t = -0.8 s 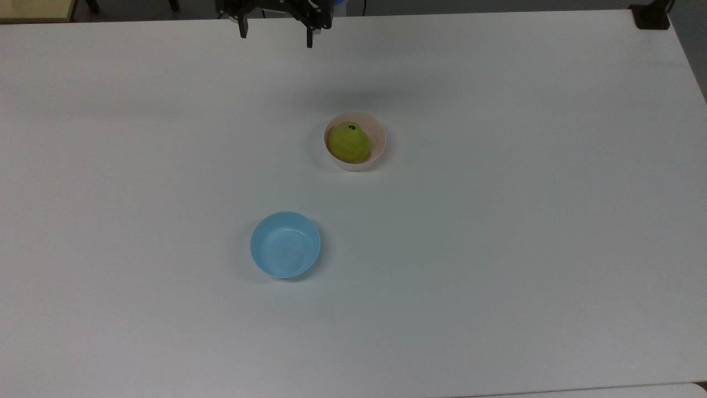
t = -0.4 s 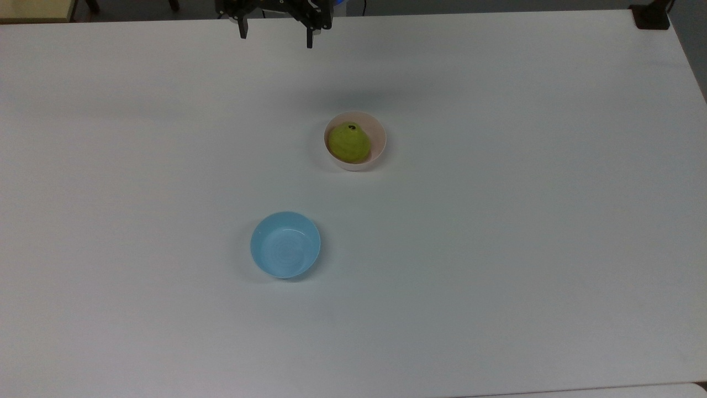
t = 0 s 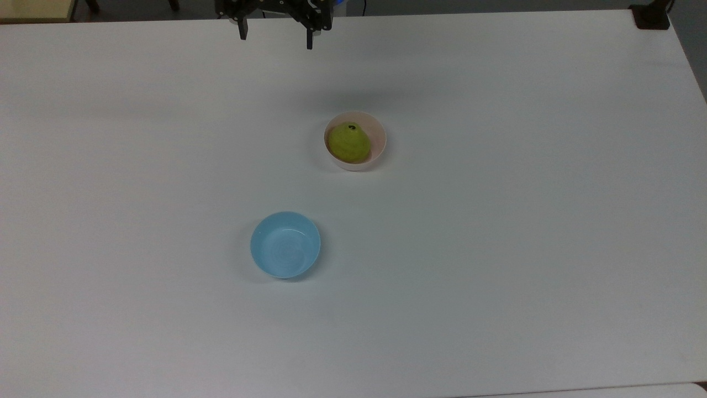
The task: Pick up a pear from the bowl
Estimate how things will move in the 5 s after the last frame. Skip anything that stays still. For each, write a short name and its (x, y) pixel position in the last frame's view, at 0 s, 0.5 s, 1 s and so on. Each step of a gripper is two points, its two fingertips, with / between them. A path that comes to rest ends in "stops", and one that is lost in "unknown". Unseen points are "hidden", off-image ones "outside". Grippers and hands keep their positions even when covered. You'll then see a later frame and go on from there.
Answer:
green pear: (349, 143) (349, 143) (349, 143) (349, 143) (349, 143) (351, 142) (353, 139) (355, 120) (337, 97) (278, 102) (244, 125)
black two-finger gripper: (244, 39)/(309, 49) (291, 47)/(355, 51) (326, 77)/(387, 75) (339, 117)/(392, 113) (340, 136)/(386, 130) (337, 144)/(375, 138) (337, 142)/(372, 137) (339, 121)/(376, 117) (319, 97)/(358, 93) (256, 102)/(299, 100) (222, 124)/(264, 124)

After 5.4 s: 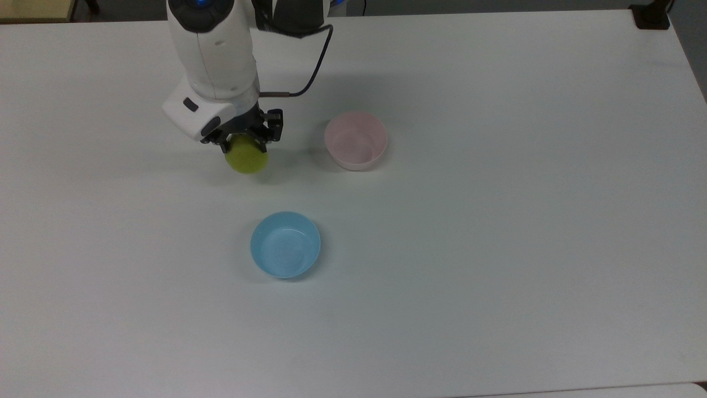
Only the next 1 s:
green pear: (246, 153) (253, 165) (253, 167)
black two-finger gripper: (225, 151)/(264, 151) (232, 162)/(271, 161) (226, 150)/(284, 150)

